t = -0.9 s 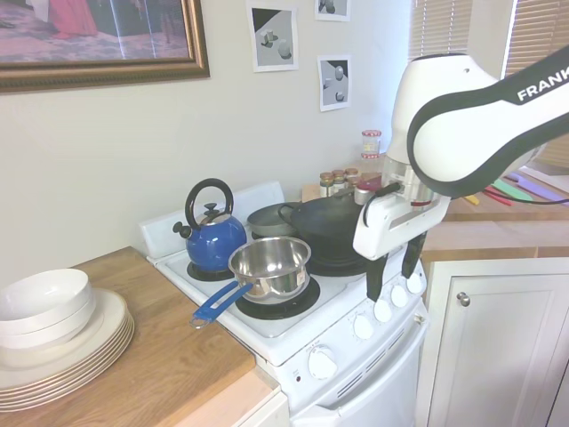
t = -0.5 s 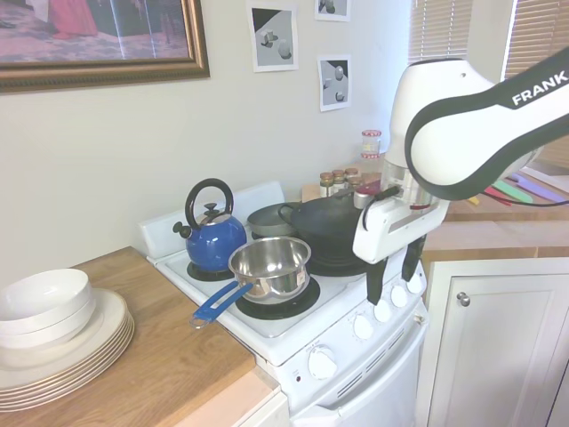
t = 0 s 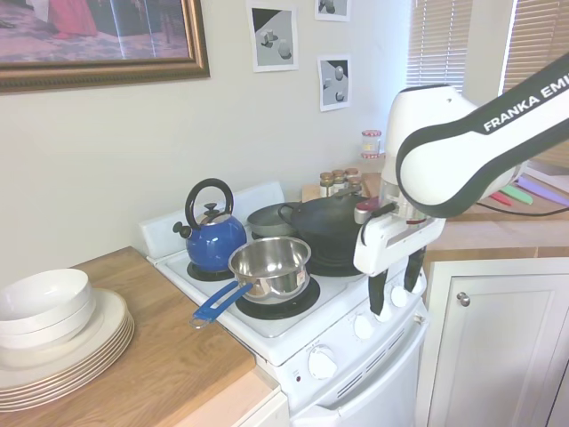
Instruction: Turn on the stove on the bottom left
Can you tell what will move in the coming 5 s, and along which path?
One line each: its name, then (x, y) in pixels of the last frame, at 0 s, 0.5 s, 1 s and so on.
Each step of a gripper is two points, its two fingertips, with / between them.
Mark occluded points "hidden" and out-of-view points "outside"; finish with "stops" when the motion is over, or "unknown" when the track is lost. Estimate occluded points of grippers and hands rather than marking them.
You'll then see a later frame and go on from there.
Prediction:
gripper: (407, 289)/(380, 308) (397, 294)/(371, 311) (388, 298)/(362, 314) (382, 299)/(362, 312) (378, 306)/(369, 311) (374, 311)/(373, 311) (375, 315)/(375, 315) (375, 319)/(375, 319) (370, 320)/(370, 320) (362, 316)/(362, 316) (361, 320)/(361, 320)

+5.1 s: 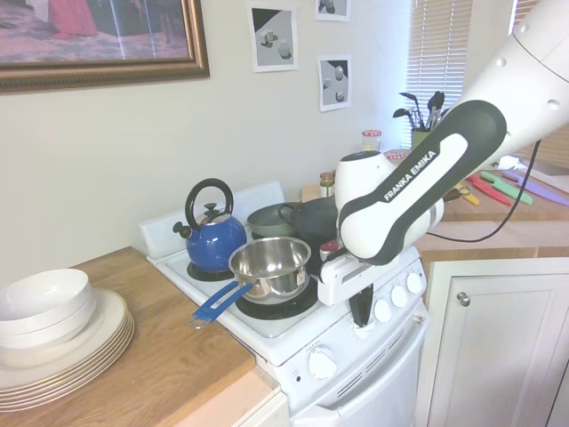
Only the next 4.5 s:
gripper: (361, 321)/(361, 321) (360, 331)/(360, 331) (363, 337)/(363, 337) (363, 338)/(363, 338) (355, 342)/(355, 342) (369, 333)/(369, 333) (378, 340)/(378, 340) (379, 335)/(378, 336) (387, 327)/(374, 334) (394, 322)/(368, 336)

